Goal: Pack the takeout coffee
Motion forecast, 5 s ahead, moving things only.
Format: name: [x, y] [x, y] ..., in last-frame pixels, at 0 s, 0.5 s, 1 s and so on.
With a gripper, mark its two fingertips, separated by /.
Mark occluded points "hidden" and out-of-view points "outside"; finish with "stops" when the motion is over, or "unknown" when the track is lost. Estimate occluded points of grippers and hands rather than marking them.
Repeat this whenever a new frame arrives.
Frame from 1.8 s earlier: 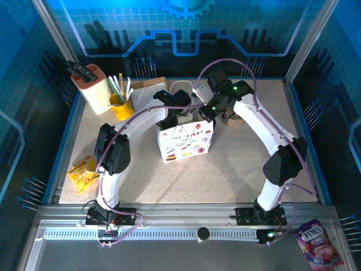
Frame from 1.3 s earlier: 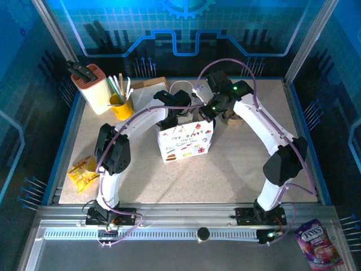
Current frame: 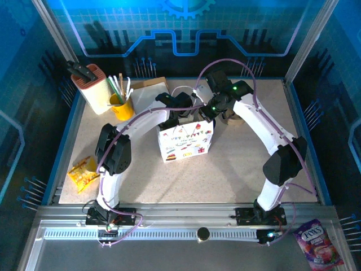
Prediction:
white wrapped straw: [117, 106] [117, 106] [117, 106] [117, 106] [117, 106] [117, 106] hidden [117, 106] [117, 106] [115, 104] [116, 98]
robot's left gripper: [172, 134]/[176, 145] [171, 133]/[177, 147] [172, 132]/[179, 147] [174, 127]/[181, 143] [174, 119]/[182, 136] [175, 111]/[184, 129] [157, 91]/[174, 104] [101, 95]/[119, 89] [101, 106]/[112, 102] [106, 106]/[108, 105] [93, 94]/[93, 94]
robot's right gripper: [202, 115]/[203, 114] [202, 115]/[203, 114] [202, 115]/[203, 114] [202, 115]/[203, 114] [202, 115]/[203, 114] [199, 113]/[206, 107] [212, 95]/[224, 90] [211, 92]/[224, 87] [214, 93]/[226, 89] stops

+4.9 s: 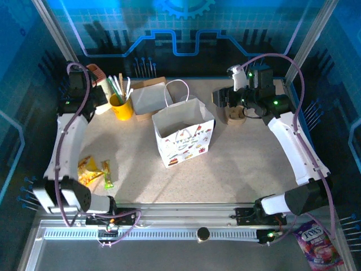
white wrapped straw: [110, 100] [138, 90] [174, 122] hidden hidden hidden hidden hidden hidden hidden hidden
white wrapped straw: [127, 99] [127, 99] hidden hidden hidden hidden hidden hidden [125, 97] [125, 89] [155, 98]
robot's left gripper: [95, 96]/[96, 96] [118, 98]/[119, 98] [162, 119]/[163, 119] [169, 120]/[177, 123] [122, 94]/[134, 91] [121, 97]/[136, 96] [124, 94]/[136, 95] [128, 94]/[131, 95] [121, 84]/[123, 85] [112, 72]/[114, 72] [144, 88]/[145, 89]
robot's right gripper: [213, 95]/[226, 91] [215, 94]/[227, 90] [221, 92]/[235, 88] [220, 94]/[233, 90] [217, 96]/[230, 92] [215, 97]/[228, 93] stops

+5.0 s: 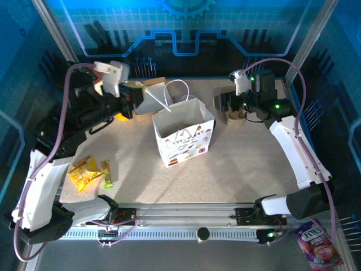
white wrapped straw: [155, 98] [173, 117] hidden hidden hidden hidden hidden hidden hidden hidden hidden
robot's left gripper: [143, 88]/[145, 88] [172, 103]/[174, 105] [183, 112]/[189, 118] [162, 94]/[172, 99] [125, 89]/[139, 88] [141, 97]/[153, 98] [144, 101]/[156, 103] [145, 106]/[155, 107] [147, 110]/[155, 112] stops
robot's right gripper: [215, 99]/[229, 95] [217, 99]/[231, 95] [217, 102]/[231, 98] [216, 103]/[230, 98] [214, 104]/[228, 99] [212, 106]/[228, 101] [213, 107]/[229, 102] [212, 108]/[228, 103] [212, 109]/[228, 104] stops

